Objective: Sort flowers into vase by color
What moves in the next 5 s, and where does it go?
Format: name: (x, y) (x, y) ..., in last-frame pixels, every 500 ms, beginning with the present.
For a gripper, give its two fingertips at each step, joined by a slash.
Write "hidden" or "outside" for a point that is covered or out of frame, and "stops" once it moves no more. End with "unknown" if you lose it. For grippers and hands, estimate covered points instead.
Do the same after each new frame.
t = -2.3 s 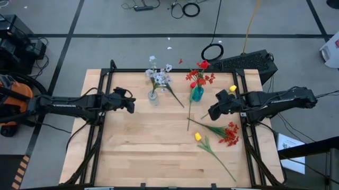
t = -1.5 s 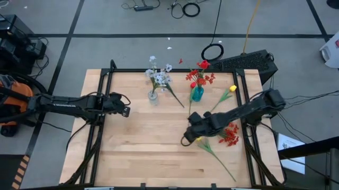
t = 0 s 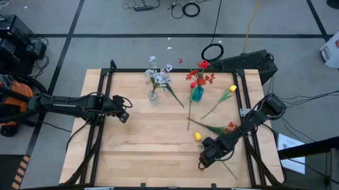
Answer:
yellow tulip: (213, 154) (213, 154) (213, 154) (204, 145) (183, 122) (162, 98) (145, 82) (145, 78) (143, 76) (141, 80) (141, 79)
robot's right gripper: (211, 160)/(215, 157) (214, 159)/(217, 156) (214, 155)/(216, 152) (209, 152)/(209, 152) (182, 116)/(182, 116) (158, 100)/(158, 100) (145, 80)/(145, 80) (145, 78)/(145, 78) (146, 76)/(146, 76) (144, 82)/(144, 82) (143, 82)/(143, 82)

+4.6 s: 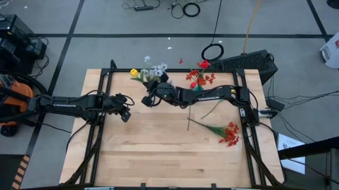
yellow tulip: (140, 80) (141, 79) (141, 78) (143, 82) (146, 87) (148, 89) (150, 89) stops
pale blue flower bunch: (154, 76) (153, 76) (152, 76) (151, 76) (150, 77) (148, 78) (147, 78) stops
robot's right gripper: (144, 82)/(144, 82) (143, 81)/(143, 81) (143, 79)/(143, 79) (143, 80)/(143, 80) (142, 87)/(143, 86) (148, 95)/(150, 91) (173, 106)/(175, 101) (199, 117)/(202, 113) (210, 125)/(214, 125) (210, 129)/(214, 131) (204, 129)/(208, 131)

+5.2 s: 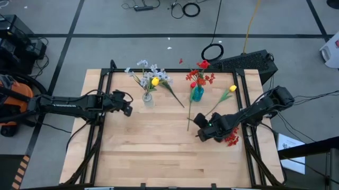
red flower bunch with green leaves: (219, 132) (219, 132) (219, 132) (223, 130) (220, 120) (212, 117) (204, 122) (200, 112) (201, 100) (206, 94) (198, 98)
robot's right gripper: (200, 126)/(203, 129) (203, 129)/(205, 132) (201, 124)/(203, 128) (208, 125)/(210, 129) (206, 128)/(207, 128) (205, 136)/(205, 136) (206, 141)/(206, 141) (202, 136)/(202, 136) (206, 109)/(206, 109) (213, 99)/(213, 99) (202, 114)/(202, 114)

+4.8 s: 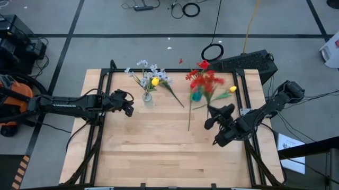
red flower bunch with green leaves: (209, 90) (197, 96) (207, 81) (216, 67) (210, 68) (203, 74) (200, 77) stops
robot's right gripper: (208, 106)/(208, 106) (197, 114)/(197, 114) (205, 92)/(205, 92) (207, 80)/(207, 80) (204, 81)/(204, 81) (201, 86)/(201, 86) (200, 88)/(201, 86) (204, 88)/(206, 85) (213, 89)/(216, 87) (217, 95)/(217, 95) (217, 99)/(217, 99)

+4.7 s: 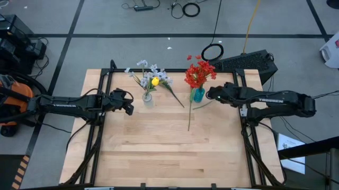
yellow tulip: (219, 97) (219, 97) (219, 98) (219, 100) (219, 103) (226, 103) (224, 82) (203, 79) (177, 95) (166, 106) (163, 111)
robot's left gripper: (133, 100)/(133, 100) (133, 101)/(133, 101) (133, 101)/(133, 101) (133, 101)/(133, 101) (132, 101)/(133, 101) (133, 102)/(133, 102) (133, 102)/(133, 102) (138, 105)/(138, 105) (144, 99)/(144, 99) (145, 105)/(145, 109) (153, 111)/(153, 115)
robot's right gripper: (217, 96)/(217, 96) (220, 98)/(220, 98) (221, 96)/(222, 97) (219, 97)/(222, 99) (220, 100)/(220, 100) (228, 100)/(228, 100) (226, 84)/(226, 84) (209, 72)/(209, 72) (175, 98)/(175, 98) (166, 107)/(166, 107) (164, 113)/(164, 113)

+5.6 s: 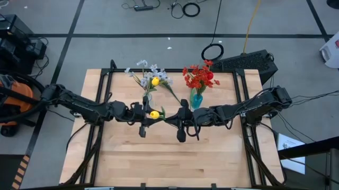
yellow tulip: (162, 118) (153, 111) (145, 104) (133, 92) (130, 86) (135, 87) (134, 87) (131, 86) (128, 85) stops
robot's left gripper: (163, 114)/(163, 119) (163, 118)/(163, 118) (155, 112)/(155, 112) (130, 90)/(130, 90) (125, 83)/(125, 83) (130, 85)/(130, 85) (132, 85)/(132, 85) (127, 83)/(127, 83) (124, 82)/(124, 82) stops
robot's right gripper: (165, 120)/(165, 120) (165, 120)/(165, 120) (166, 119)/(167, 116) (167, 120)/(168, 116) (168, 117)/(169, 113) stops

